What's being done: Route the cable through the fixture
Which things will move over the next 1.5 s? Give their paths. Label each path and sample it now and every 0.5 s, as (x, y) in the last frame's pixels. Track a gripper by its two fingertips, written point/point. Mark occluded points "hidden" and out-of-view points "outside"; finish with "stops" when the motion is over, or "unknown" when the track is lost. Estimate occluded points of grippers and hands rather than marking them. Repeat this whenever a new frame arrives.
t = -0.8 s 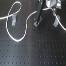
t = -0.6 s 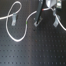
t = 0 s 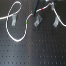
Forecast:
robot gripper: (53, 10)/(54, 9) (55, 10)/(56, 9) (54, 11)/(55, 10) (54, 13)/(55, 12)

